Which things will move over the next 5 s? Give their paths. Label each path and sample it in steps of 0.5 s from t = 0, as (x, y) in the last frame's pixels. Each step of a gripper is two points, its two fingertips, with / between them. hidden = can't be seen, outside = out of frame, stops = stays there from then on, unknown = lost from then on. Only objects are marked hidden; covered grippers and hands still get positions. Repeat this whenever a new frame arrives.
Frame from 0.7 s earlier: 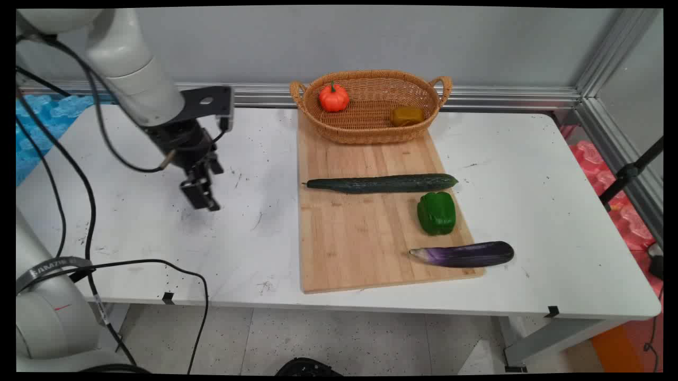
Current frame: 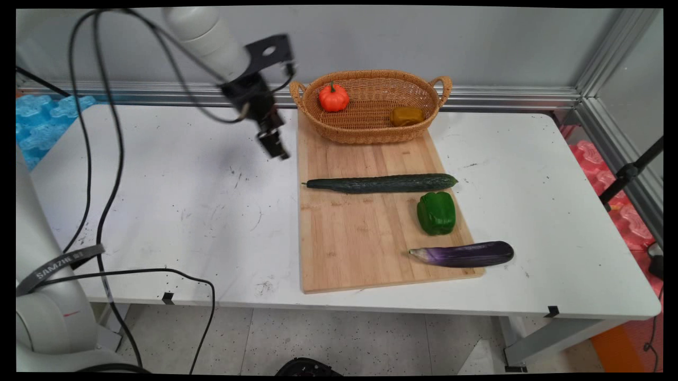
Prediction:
yellow-brown potato: (407, 116) (407, 116) (407, 116) (407, 116) (407, 116) (407, 116) (409, 115) (413, 113) (417, 110) (422, 107) (398, 140)
black robot gripper: (284, 158)/(281, 125) (331, 120)/(324, 94) (369, 99)/(362, 77) (389, 106)/(384, 83) (402, 117)/(397, 92) (408, 124)/(404, 100) (412, 125)/(409, 105) (416, 123)/(413, 104) (423, 118)/(419, 100) (430, 114)/(424, 96) (403, 147)/(399, 127)

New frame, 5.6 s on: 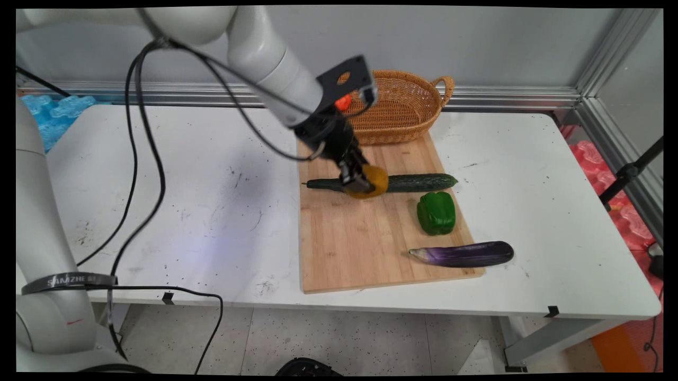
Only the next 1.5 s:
yellow-brown potato: (367, 182) (352, 206) (351, 217) (351, 220)
black robot gripper: (368, 189)/(367, 168) (352, 215)/(352, 192) (350, 226)/(351, 203) (346, 237)/(351, 200)

